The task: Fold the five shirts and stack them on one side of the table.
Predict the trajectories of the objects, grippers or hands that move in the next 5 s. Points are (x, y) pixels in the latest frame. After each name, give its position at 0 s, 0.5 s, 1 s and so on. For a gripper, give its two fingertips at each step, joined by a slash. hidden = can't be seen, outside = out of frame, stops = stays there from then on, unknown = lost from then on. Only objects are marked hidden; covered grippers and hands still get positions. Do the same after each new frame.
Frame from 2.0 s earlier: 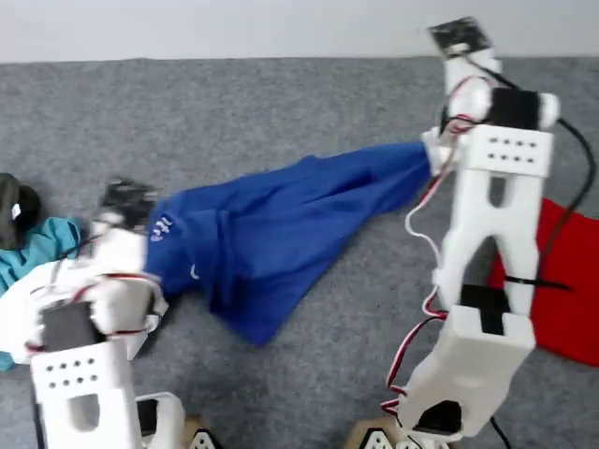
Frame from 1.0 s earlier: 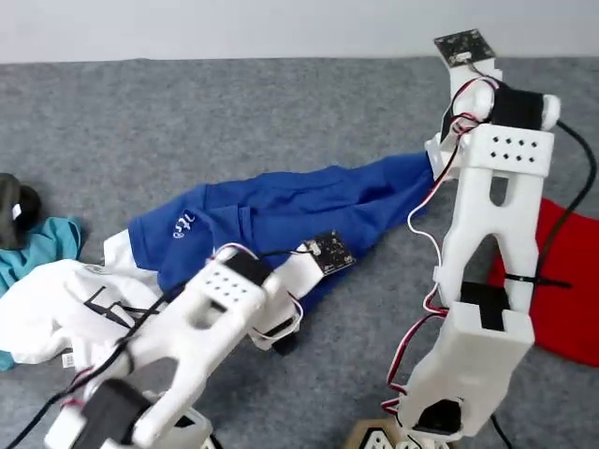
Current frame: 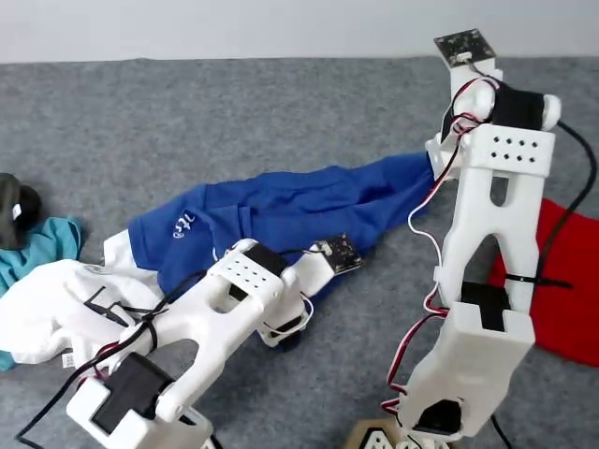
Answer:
blue printed T-shirt: (271, 233) (274, 228) (276, 223) (282, 220) (289, 218) (296, 228) (303, 286) (301, 264) (305, 245) (306, 238) (313, 207)
left gripper: (282, 346)/(271, 339) (284, 314)/(275, 308) (286, 282)/(278, 277) (207, 245)/(198, 242) (108, 207)/(97, 207) (24, 192)/(14, 193) (4, 270)/(2, 272) (19, 215)/(11, 217) (83, 173)/(74, 175) (138, 155)/(129, 156) (168, 109)/(160, 108)
right gripper: (433, 169)/(439, 164) (434, 168)/(440, 163) (435, 168)/(441, 162) (486, 156)/(489, 152) (549, 142)/(550, 140) (597, 148)/(597, 148) (597, 231)/(597, 232) (597, 173)/(597, 173) (537, 130)/(542, 127) (466, 116)/(473, 110) (448, 75)/(454, 70)

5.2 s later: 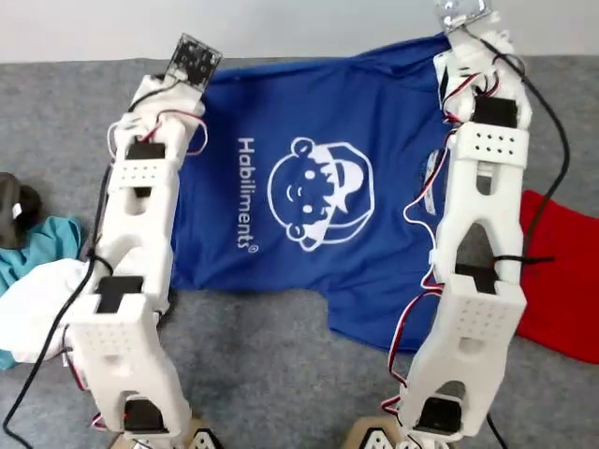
blue printed T-shirt: (318, 190) (320, 197) (320, 232) (320, 239) (319, 243) (318, 248) (318, 250) (317, 254) (316, 255) (316, 253) (316, 245)
left gripper: (181, 84)/(173, 82) (188, 104)/(180, 101) (190, 181)/(183, 177) (189, 215)/(183, 209) (187, 222)/(181, 217) (185, 230)/(179, 224) (183, 238)/(177, 227) (176, 233)/(168, 210) (188, 224)/(177, 204) (204, 214)/(193, 206) (192, 196)/(182, 189)
right gripper: (448, 53)/(455, 49) (446, 74)/(452, 69) (438, 149)/(444, 144) (441, 188)/(447, 182) (428, 237)/(434, 231) (415, 286)/(421, 281) (409, 317)/(416, 308) (414, 288)/(426, 271) (410, 246)/(423, 230) (401, 209)/(410, 199) (398, 190)/(408, 182)

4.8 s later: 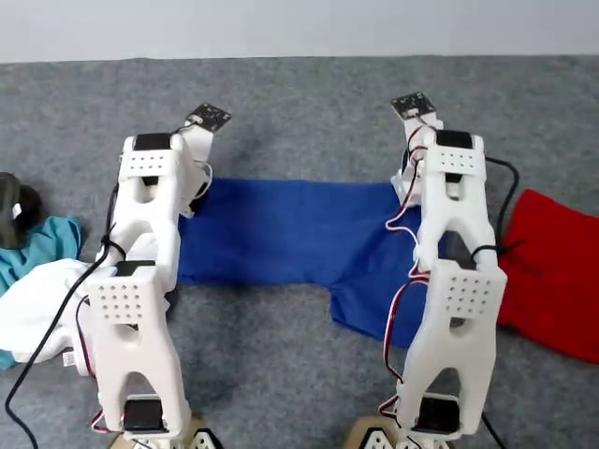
blue printed T-shirt: (316, 245) (316, 245) (316, 245) (316, 245) (316, 245) (316, 245) (316, 245) (315, 243) (312, 238) (310, 233) (308, 230)
left gripper: (197, 207)/(189, 201) (184, 181)/(170, 172) (243, 219)/(233, 204) (320, 273)/(316, 253) (383, 324)/(383, 299) (387, 347)/(385, 322) (384, 340)/(383, 325) (381, 324)/(380, 316) (373, 294)/(371, 286) (364, 264)/(361, 256) (353, 241)/(349, 233)
right gripper: (402, 197)/(408, 192) (394, 178)/(407, 167) (448, 188)/(463, 177) (517, 206)/(533, 195) (570, 226)/(589, 214) (557, 253)/(582, 236) (548, 264)/(574, 247) stops

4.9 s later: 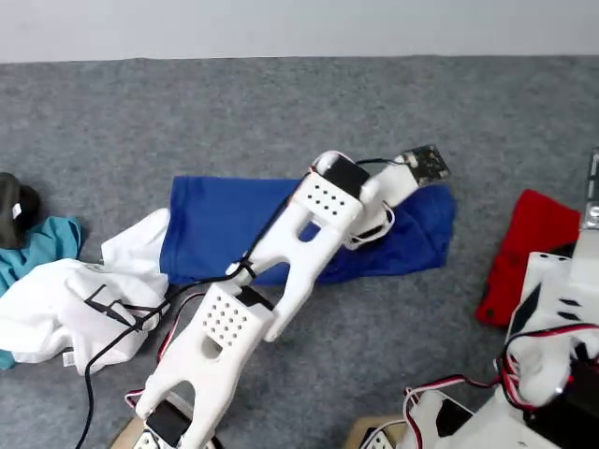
left gripper: (356, 243)/(352, 236) (343, 234)/(337, 224) (337, 210)/(323, 195) (340, 264)/(330, 243) (333, 275)/(328, 261) (334, 250)/(326, 237) (329, 240)/(318, 223) (334, 236)/(323, 219) (334, 240)/(324, 222) (331, 245)/(321, 227) (334, 247)/(325, 230)

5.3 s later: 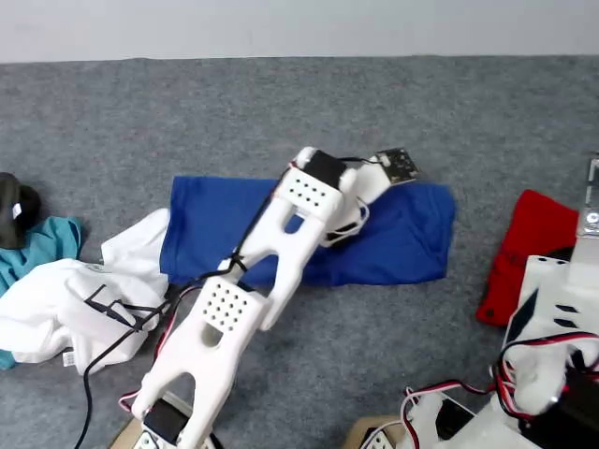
left gripper: (335, 248)/(327, 231) (342, 249)/(333, 230) (338, 248)/(328, 230) (331, 242)/(321, 227) (337, 240)/(326, 223) (332, 242)/(321, 224) (341, 238)/(331, 220) (336, 254)/(327, 236) (336, 252)/(326, 236) (346, 263)/(337, 245) (333, 267)/(326, 254)

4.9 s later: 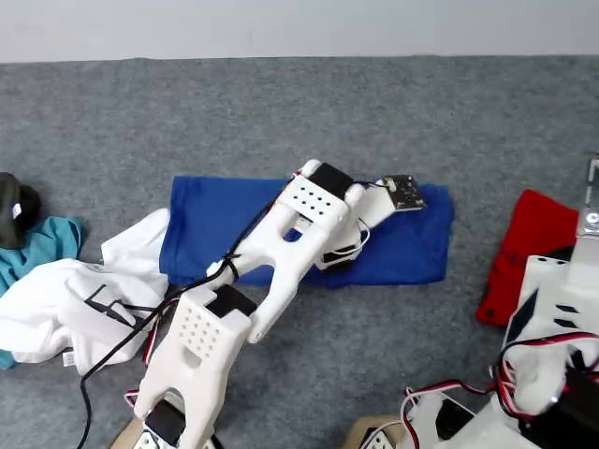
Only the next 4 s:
white shirt with black print: (90, 301) (90, 301) (90, 301) (90, 301) (90, 301) (90, 301) (88, 300) (78, 295) (68, 290)
left gripper: (335, 270)/(327, 255) (327, 254)/(322, 247) (339, 246)/(328, 230) (265, 222)/(246, 211) (197, 206)/(171, 201) (154, 229)/(127, 224) (144, 256)/(119, 248) (161, 246)/(133, 236) (178, 235)/(147, 224)
right gripper: (545, 266)/(570, 250) (545, 266)/(570, 250) (543, 268)/(568, 253) (527, 285)/(552, 274) (515, 300)/(539, 292) stops

